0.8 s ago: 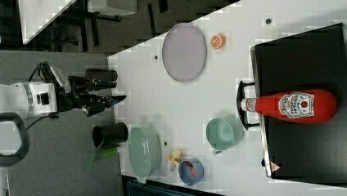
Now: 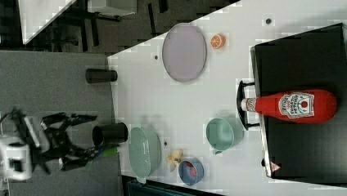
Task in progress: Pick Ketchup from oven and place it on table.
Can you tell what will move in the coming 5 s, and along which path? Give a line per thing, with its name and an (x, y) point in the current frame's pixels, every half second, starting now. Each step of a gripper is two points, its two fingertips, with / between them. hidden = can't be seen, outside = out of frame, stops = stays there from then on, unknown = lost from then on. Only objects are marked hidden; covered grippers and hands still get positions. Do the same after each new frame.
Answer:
red plush ketchup bottle: (293, 106) (293, 106) (293, 106) (293, 106) (295, 106) (297, 107) (240, 94) (176, 80) (171, 91) (200, 116) (206, 125)
black robot gripper: (97, 117)/(103, 149) (179, 103)/(187, 140) (245, 93)/(251, 134) (282, 96)/(283, 137) (293, 97)/(293, 133) (293, 94)/(292, 123) (234, 84)/(237, 108) (167, 74)/(174, 92) (168, 83)/(175, 97) (207, 102)/(213, 115) (198, 93)/(207, 109)

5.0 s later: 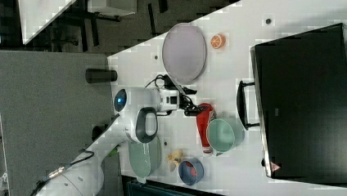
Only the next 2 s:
black robot gripper: (197, 92)/(207, 109) (170, 93)/(180, 112) (144, 94)/(154, 116) (117, 95)/(127, 119) (115, 94)/(126, 117)

